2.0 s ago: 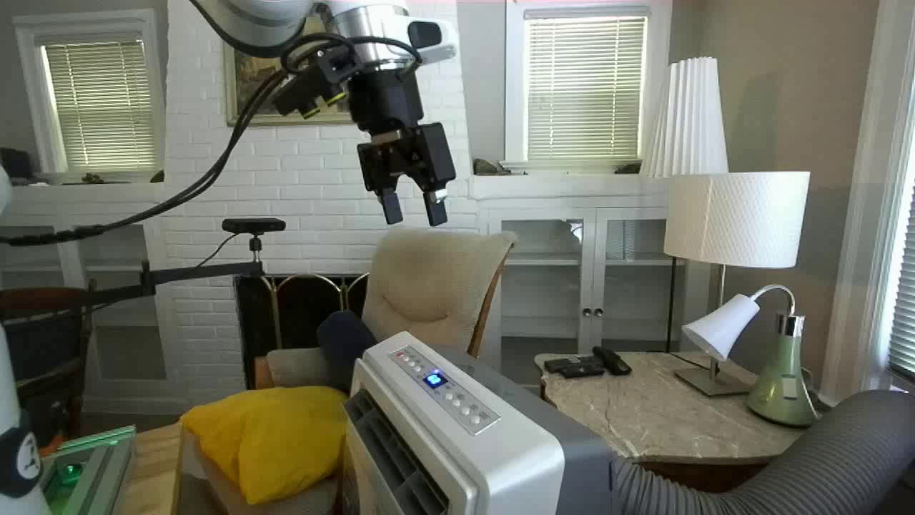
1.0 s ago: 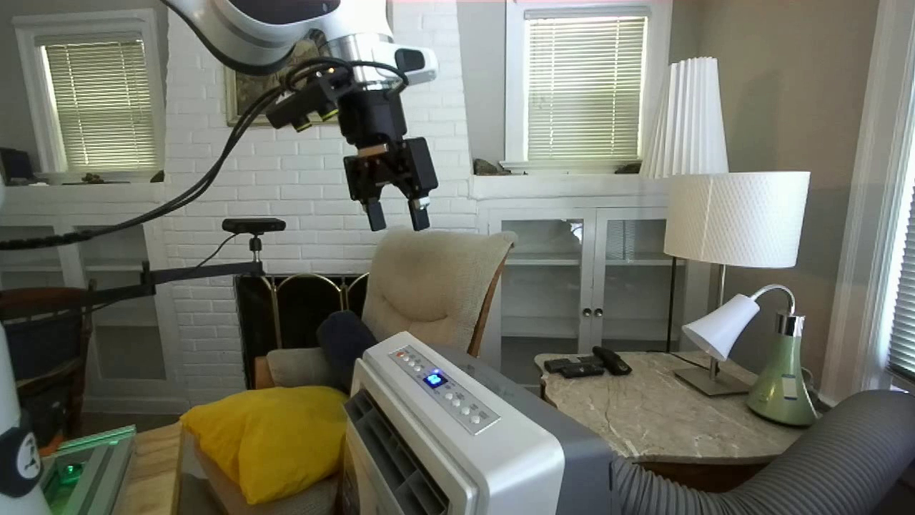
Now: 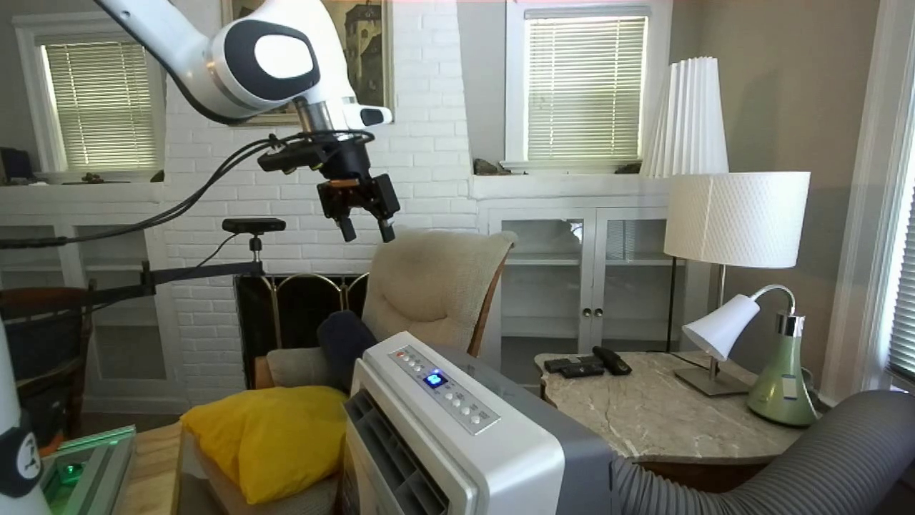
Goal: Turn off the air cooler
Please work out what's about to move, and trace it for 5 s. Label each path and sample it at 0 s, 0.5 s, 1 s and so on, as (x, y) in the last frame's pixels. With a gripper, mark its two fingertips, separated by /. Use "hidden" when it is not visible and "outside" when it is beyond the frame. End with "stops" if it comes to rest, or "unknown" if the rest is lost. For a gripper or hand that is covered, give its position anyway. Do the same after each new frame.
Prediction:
gripper: (389, 240)/(353, 240) (392, 268)/(358, 268) (407, 287)/(373, 287) (407, 288)/(373, 287) (395, 299)/(376, 298) (385, 313)/(384, 313) (394, 325)/(393, 325) (402, 333)/(402, 333) (408, 342)/(407, 342) (409, 349)/(409, 349) (409, 353)/(409, 353)

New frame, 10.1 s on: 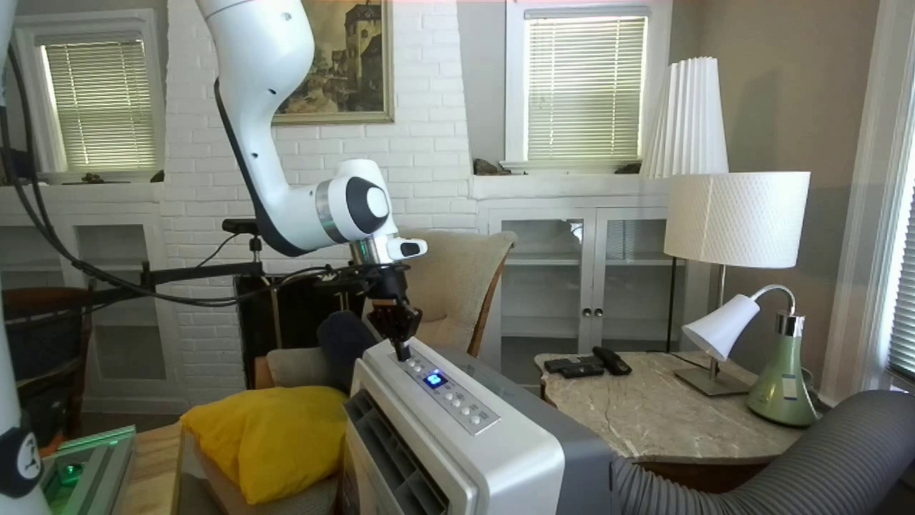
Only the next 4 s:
gripper: (405, 358)/(405, 358) (405, 359)/(405, 359) (406, 364)/(406, 364) (406, 364)/(406, 363) (406, 359)/(406, 359) (406, 344)/(402, 343) (410, 326)/(388, 327) (397, 307)/(366, 308) (396, 309)/(365, 310)

